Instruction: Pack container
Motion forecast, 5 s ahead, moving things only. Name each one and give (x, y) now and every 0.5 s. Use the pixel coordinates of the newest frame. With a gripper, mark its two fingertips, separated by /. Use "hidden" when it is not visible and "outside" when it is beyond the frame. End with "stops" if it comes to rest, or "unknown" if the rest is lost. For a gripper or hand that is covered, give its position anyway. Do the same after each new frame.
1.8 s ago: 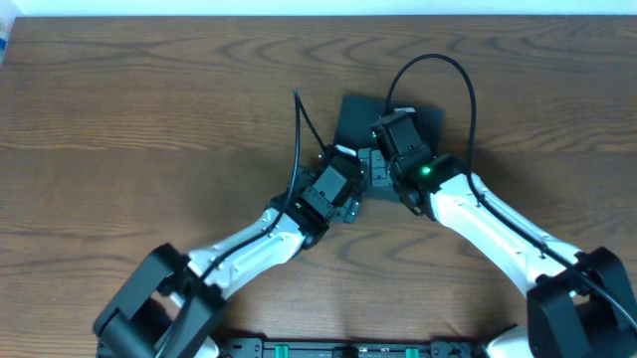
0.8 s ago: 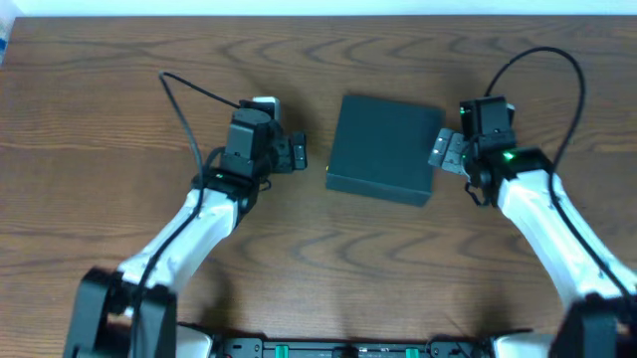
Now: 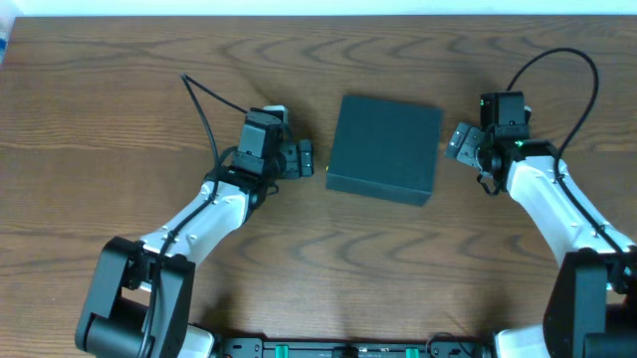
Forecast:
dark green box: (384, 149) (382, 148) (378, 147) (370, 145) (362, 144) (358, 142) (353, 140) (349, 140) (346, 141) (337, 142) (337, 142)
left gripper: (308, 143)/(243, 145) (314, 152)/(251, 151) (319, 159)/(257, 156) (314, 160)/(253, 158) (309, 160)/(248, 158) (305, 159)/(245, 158) (301, 158)/(242, 158) (294, 155)/(235, 156) (291, 156)/(229, 155) (280, 166)/(204, 163) (269, 198)/(187, 197)
right gripper: (457, 128)/(516, 146) (447, 127)/(505, 145) (437, 124)/(494, 142) (425, 121)/(482, 139) (417, 120)/(474, 138) (411, 119)/(468, 137) (405, 119)/(462, 135) (401, 119)/(458, 136) (400, 120)/(461, 136) (407, 132)/(482, 143) (432, 172)/(512, 180)

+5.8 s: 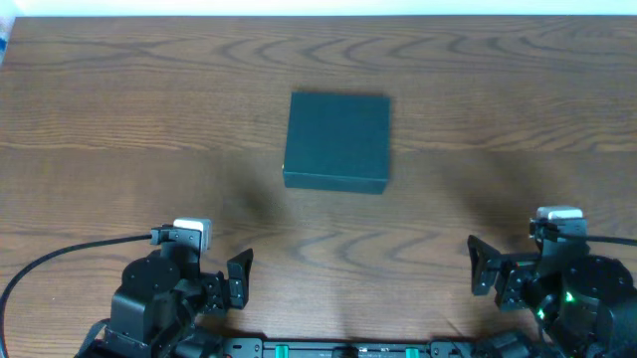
left gripper: (250, 250)/(159, 253) (250, 250)/(159, 253) (250, 250)/(159, 253) (250, 250)/(159, 253) (250, 250)/(159, 253) (250, 250)/(159, 253) (249, 253)/(162, 253) (246, 259)/(166, 254) (244, 264)/(170, 254) (245, 273)/(178, 262) (246, 274)/(180, 264)
right gripper: (471, 237)/(561, 239) (469, 237)/(559, 239) (465, 254)/(545, 254) (458, 266)/(530, 263) (450, 266)/(519, 263) (449, 271)/(515, 265) stops

